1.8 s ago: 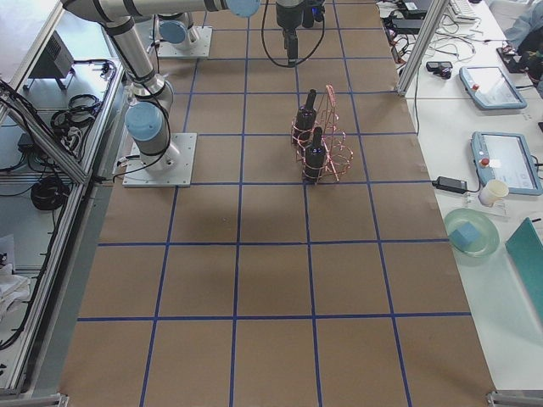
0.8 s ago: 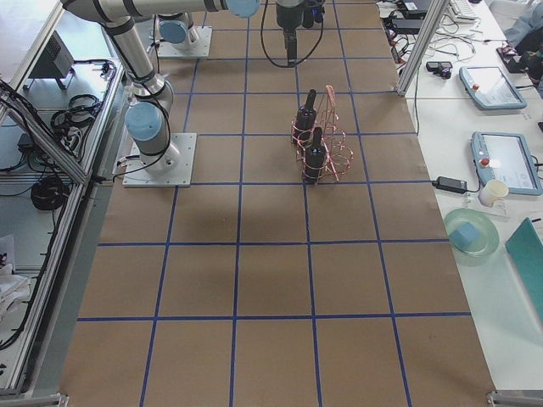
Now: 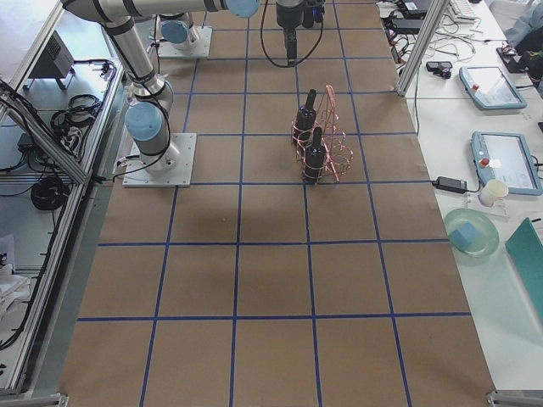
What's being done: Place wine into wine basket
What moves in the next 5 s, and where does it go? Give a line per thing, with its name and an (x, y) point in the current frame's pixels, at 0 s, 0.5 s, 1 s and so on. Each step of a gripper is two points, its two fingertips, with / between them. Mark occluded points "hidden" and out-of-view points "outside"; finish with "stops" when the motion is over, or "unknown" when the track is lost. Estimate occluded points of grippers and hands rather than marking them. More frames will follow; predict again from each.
dark wine bottle: (308, 10) (308, 10) (308, 10) (308, 10) (308, 10) (308, 10) (308, 10) (309, 9) (310, 8) (308, 14) (291, 32)
robot's left gripper: outside outside outside outside outside outside outside outside outside outside (293, 14)/(292, 17)

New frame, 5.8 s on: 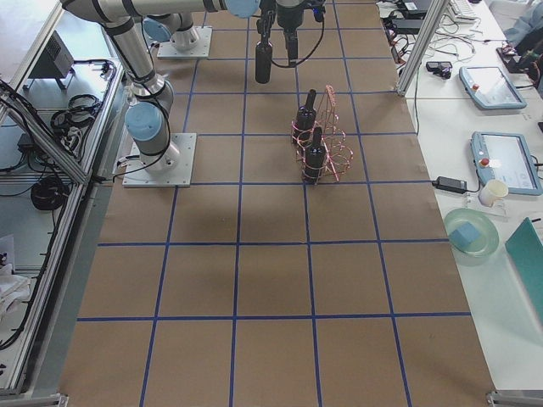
robot's left gripper: (267, 39)/(264, 42) (263, 43)/(260, 47) (265, 47)/(261, 51) (265, 48)/(262, 52) (276, 29)/(268, 39) outside/(294, 5) outside outside outside outside outside
robot's right gripper: (290, 51)/(292, 68) (290, 51)/(292, 68) (290, 50)/(292, 68) (289, 50)/(292, 67) (289, 48)/(291, 66) (285, 38)/(285, 55) (271, 27)/(272, 42) (264, 30)/(265, 43) (260, 39)/(260, 52) (257, 41)/(257, 53) (256, 43)/(256, 52)

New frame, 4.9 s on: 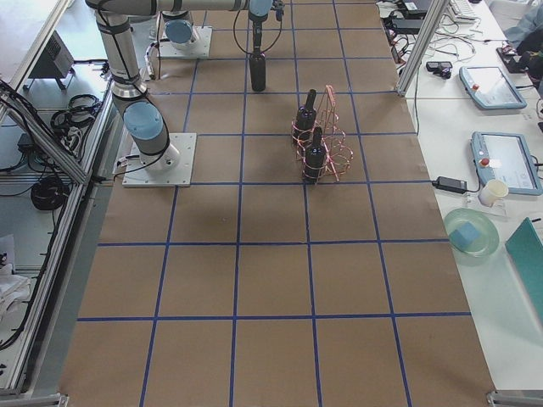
dark wine bottle: (258, 67) (260, 65) (263, 64) (266, 66) (273, 82) (280, 99) (294, 108) (310, 113) (313, 115) (316, 117) (317, 119)
robot's right gripper: (256, 42)/(256, 53) (256, 45)/(256, 52) (258, 45)/(258, 50) (264, 42)/(264, 47) (269, 57)/(269, 62) (275, 76)/(276, 83) (295, 82)/(297, 89) (308, 90)/(311, 97) (315, 93)/(318, 100) (317, 94)/(319, 101) (318, 97)/(320, 103)

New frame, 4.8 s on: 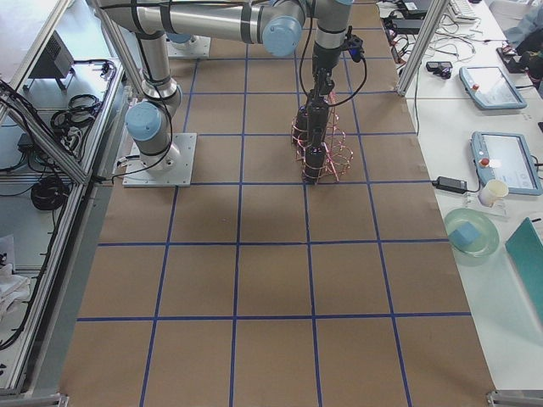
dark wine bottle: (317, 119) (317, 119) (314, 119) (312, 119) (312, 120) (312, 122) (313, 126) (313, 131) (311, 134) (310, 137) (309, 138)
robot's right gripper: (317, 96)/(320, 102) (316, 97)/(319, 104) (315, 97)/(318, 104) (311, 96)/(313, 103) (310, 96)/(312, 103) (313, 98)/(315, 105) (313, 106)/(316, 113) (315, 111)/(317, 118) (316, 116)/(318, 123) (316, 111)/(320, 123) (309, 75)/(316, 93)

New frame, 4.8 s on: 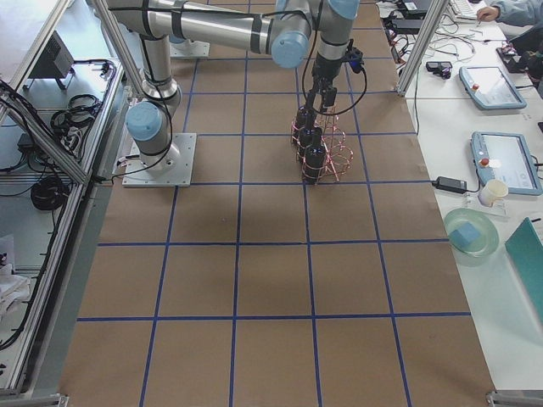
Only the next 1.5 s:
robot's right gripper: (315, 94)/(322, 112) (301, 53)/(306, 70) (294, 40)/(296, 57) (297, 44)/(297, 61)

